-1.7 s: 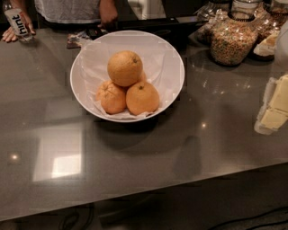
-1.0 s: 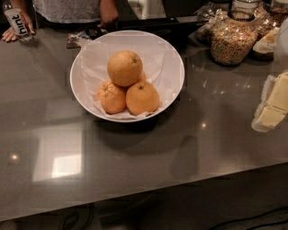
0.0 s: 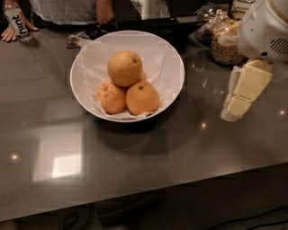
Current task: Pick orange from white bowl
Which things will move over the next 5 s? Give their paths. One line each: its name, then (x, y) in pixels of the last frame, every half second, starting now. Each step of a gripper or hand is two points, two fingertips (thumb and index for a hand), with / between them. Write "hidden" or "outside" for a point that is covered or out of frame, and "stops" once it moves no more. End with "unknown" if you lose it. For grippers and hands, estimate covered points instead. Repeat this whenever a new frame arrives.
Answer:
robot gripper: (228, 118)/(219, 40) (192, 102)/(182, 40) (177, 96)/(166, 38) (168, 92)/(157, 36) (152, 86)/(142, 36) (139, 81)/(131, 39) (133, 82)/(126, 43) (130, 84)/(123, 48) (130, 84)/(125, 52) (129, 83)/(126, 55) (129, 83)/(126, 56)

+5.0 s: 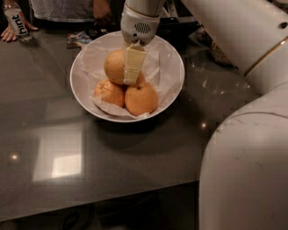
robot gripper: (129, 83)/(126, 56) (129, 83)/(126, 56) (129, 83)/(126, 56) (129, 83)/(126, 56) (129, 83)/(126, 56) (129, 83)/(126, 56) (129, 83)/(126, 56) (129, 83)/(126, 56) (129, 83)/(126, 56) (130, 85)/(126, 52) (130, 88)/(125, 49)
human hand on the left: (38, 29)/(14, 40) (38, 29)/(14, 40) (38, 29)/(14, 40) (34, 29)/(12, 40) (28, 29)/(10, 40) (20, 36)/(10, 40) (10, 36)/(5, 39) outside outside outside outside

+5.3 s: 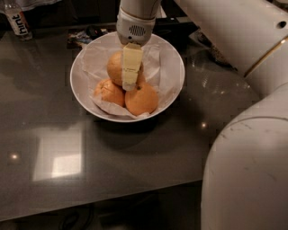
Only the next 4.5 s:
large orange: (125, 68) (124, 68) (123, 68) (121, 67) (120, 65) (116, 56) (111, 49) (109, 50) (113, 56) (117, 62)
robot gripper: (128, 89)/(124, 50) (125, 89)/(121, 51) (122, 89)/(120, 53) (120, 84)/(120, 55) (119, 81)/(120, 55) (115, 73)/(116, 46) (109, 68)/(111, 40) (106, 69)/(111, 39) (106, 77)/(117, 43) (107, 84)/(122, 47)

